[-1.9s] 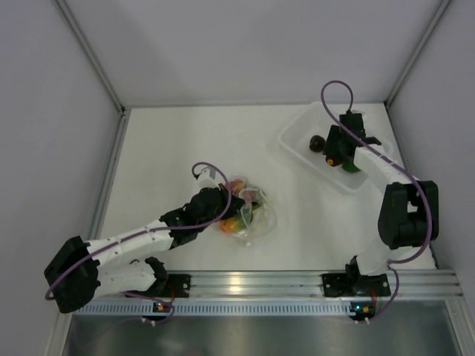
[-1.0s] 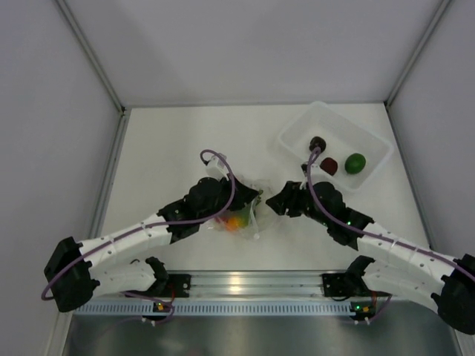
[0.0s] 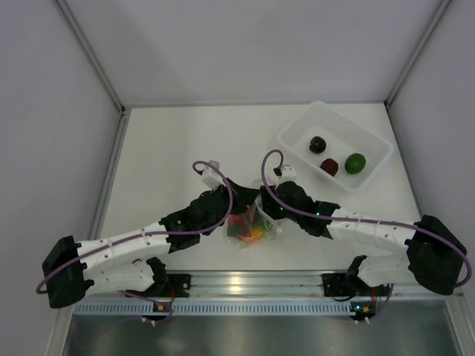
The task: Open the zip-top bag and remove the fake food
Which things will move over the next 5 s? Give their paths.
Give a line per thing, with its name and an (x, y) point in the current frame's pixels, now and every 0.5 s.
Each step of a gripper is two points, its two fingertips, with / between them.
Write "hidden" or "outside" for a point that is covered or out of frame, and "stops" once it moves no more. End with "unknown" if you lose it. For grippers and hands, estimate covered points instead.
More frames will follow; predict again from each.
clear zip-top bag: (254, 217) (257, 221) (260, 221) (265, 222) (267, 222) (268, 224) (267, 224) (267, 224) (264, 223) (259, 224) (256, 224)
red berry bunch with leaves: (240, 221) (245, 224) (249, 223) (254, 227) (254, 228) (255, 231) (254, 233) (253, 236) (250, 235) (243, 234) (236, 225)
dark grape bunch with leaves: (260, 214) (263, 219) hidden hidden (272, 219) (272, 220) (272, 220) (272, 220) (269, 220) (262, 224) (257, 229)
orange and green fruit: (258, 230) (262, 234) (259, 234) (268, 237) (268, 237) (271, 237) (272, 237) (271, 239) (267, 239) (257, 242) (252, 245)
robot's left gripper: (258, 191)/(258, 191) (261, 196)/(261, 196) (271, 198)/(271, 198) (278, 198)/(278, 198) (272, 200)/(272, 200) (272, 204)/(272, 204) (272, 206)/(272, 206) (268, 206)/(268, 206) (263, 205)/(263, 205) stops
robot's right gripper: (253, 208)/(268, 206) (256, 214)/(272, 212) (255, 216)/(265, 215) (257, 204)/(271, 204) (264, 199)/(279, 198) (267, 200)/(279, 200) (261, 202)/(270, 201) (274, 203)/(274, 203) (268, 204)/(272, 203) (258, 229)/(267, 224) (249, 235)/(257, 233)

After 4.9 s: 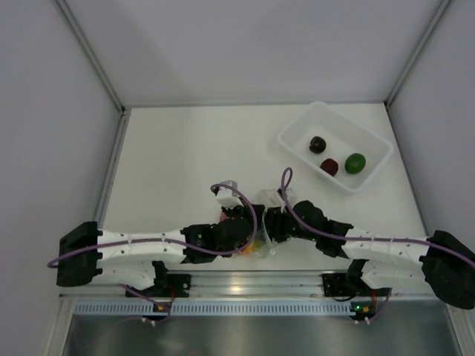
clear zip-top bag: (256, 224) (255, 224) (252, 219) (256, 218) (258, 217) (255, 219) (254, 223) (251, 228) (249, 233) (249, 236) (258, 235)
red berry bunch with leaves: (236, 225) (235, 223) (237, 212) (249, 209) (253, 206) (249, 204) (246, 206) (238, 218) (235, 226) (235, 230) (247, 232)
dark grape bunch with leaves: (258, 229) (255, 230) (254, 226) (265, 221) hidden hidden (261, 230) (258, 234) (253, 238) (252, 241) (263, 233)
orange and green fruit: (252, 245) (250, 243) (245, 240) (259, 234) (260, 234) hidden (257, 239) (253, 245) (251, 251) (252, 253) (267, 244)
robot's left gripper: (262, 205)/(262, 205) (261, 205)/(261, 205) (261, 199)/(261, 199) (255, 208)/(255, 208) (261, 210)/(261, 210) (255, 206)/(255, 206) (265, 216)/(265, 216) (261, 214)/(261, 214) (253, 214)/(253, 214) (250, 213)/(250, 213) (248, 211)/(248, 211)
robot's right gripper: (251, 234)/(259, 232) (245, 239)/(253, 237) (242, 228)/(252, 225) (270, 206)/(285, 204) (263, 217)/(274, 214) (243, 232)/(251, 232) (242, 218)/(250, 219) (234, 228)/(243, 227) (235, 243)/(242, 240) (237, 245)/(240, 244) (251, 238)/(253, 237)

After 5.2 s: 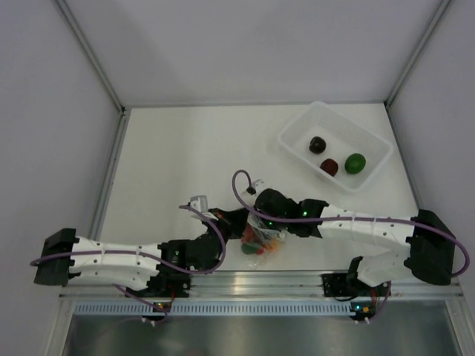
clear zip-top bag: (261, 234) (256, 218) (249, 209) (252, 211) (252, 210) (250, 210) (249, 211) (252, 212) (255, 212) (255, 215) (255, 217)
red berry bunch with leaves: (252, 233) (255, 214) (257, 203) (268, 200) (308, 160) (334, 136) (334, 137) (332, 143) stops
dark grape bunch with leaves: (267, 231) (261, 220) (252, 216) (252, 215) (253, 209) (252, 208) (251, 210) (253, 211) (255, 213) stops
orange and green fruit: (272, 241) (260, 232) (244, 226) (248, 226) (250, 226) (245, 229) (243, 231) (245, 233) (244, 234) stops
dark purple plum: (318, 145) (318, 145) (318, 145) (318, 145) hidden (318, 145) (313, 144) (301, 142) stops
robot's left gripper: (248, 208)/(248, 208) (252, 209)/(252, 209) (235, 199)/(235, 199) (240, 197)/(240, 197) (237, 200)/(237, 200) (233, 201)/(233, 201) (239, 201)/(239, 201) (248, 200)/(248, 200) (253, 197)/(253, 197) (257, 199)/(257, 199) (259, 201)/(259, 201)
robot's right gripper: (256, 230)/(258, 229) (256, 195)/(258, 194) (259, 204)/(261, 203) (273, 203)/(274, 202) (312, 157)/(314, 156) (334, 135)/(337, 136) (329, 134)/(339, 135) (324, 130)/(333, 131) (273, 183)/(277, 181) (256, 207)/(259, 205) (252, 205)/(257, 202)

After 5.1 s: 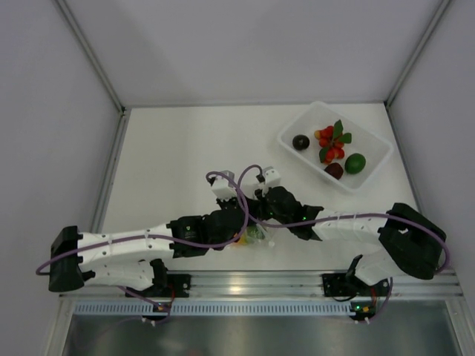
dark grape bunch with leaves: (257, 217) (258, 218) (256, 220) (256, 220) (257, 217) (261, 212) (266, 206) (272, 194) (300, 175) (337, 170) (323, 196)
robot's left gripper: (259, 202)/(259, 202) (257, 204)/(257, 204) (258, 205)/(258, 205) (252, 207)/(252, 207) (249, 205)/(249, 205) (245, 206)/(245, 206) (244, 207)/(244, 207) (244, 208)/(244, 208) (243, 207)/(243, 207) (244, 209)/(244, 209) (245, 213)/(245, 213)
robot's right gripper: (253, 204)/(258, 202) (247, 210)/(254, 206) (242, 210)/(250, 207) (244, 209)/(246, 209) (249, 206)/(250, 205) (255, 200)/(257, 200) (262, 197)/(263, 196) (264, 182)/(266, 182) (303, 141)/(305, 140) (351, 131)/(352, 131) (351, 150)/(352, 150)

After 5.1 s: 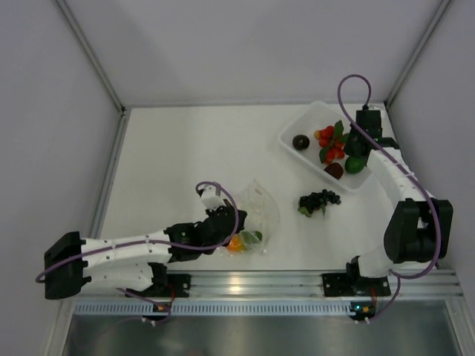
clear zip-top bag: (250, 219) (245, 218) (243, 218) (243, 218) (242, 218) stops
dark grape bunch with leaves: (318, 202) (318, 202) (318, 202) (318, 202) (318, 202) (318, 202) (317, 203) (314, 205) (315, 205) (315, 194) (328, 165)
orange and green fruit: (244, 240) (240, 240) (237, 240) (236, 240) stops
robot's left gripper: (245, 213)/(245, 213) (240, 210)/(240, 210) (237, 210)/(237, 210) stops
robot's right gripper: (350, 150)/(351, 151) (342, 150)/(351, 152) (307, 167)/(323, 166) (303, 200)/(330, 200) (300, 199)/(326, 205) (306, 199)/(320, 203) (308, 196)/(315, 198) (311, 195)/(312, 196) (312, 201)/(313, 201) (314, 187)/(315, 187) (322, 154)/(323, 154)

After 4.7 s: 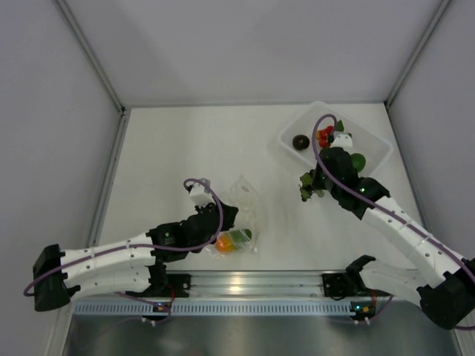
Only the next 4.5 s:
clear zip-top bag: (239, 218) (238, 218) (237, 218) (236, 218) (237, 215) (245, 210) (249, 211) (254, 208) (263, 217) (259, 214)
dark grape bunch with leaves: (315, 185) (340, 147) (347, 156) (343, 164) stops
orange and green fruit: (233, 240) (233, 240) (231, 241) (230, 241) (231, 238) (237, 231) (240, 232) (243, 220) (257, 227) (245, 223)
robot's left gripper: (236, 208)/(236, 208) (235, 209)/(235, 209) (234, 210)/(234, 210) (233, 210)/(233, 210) (238, 204)/(238, 204) (247, 199)/(247, 199) (255, 199)/(255, 199) (263, 190)/(263, 190) (276, 200)/(276, 200) (267, 207)/(267, 207)
robot's right gripper: (315, 174)/(316, 174) (343, 133)/(344, 134) (353, 147)/(354, 147) (342, 146)/(353, 150) (328, 136)/(339, 139) (267, 190)/(273, 189) (257, 213)/(262, 212) (250, 225)/(256, 223) (269, 220)/(281, 215) (254, 232)/(266, 222)

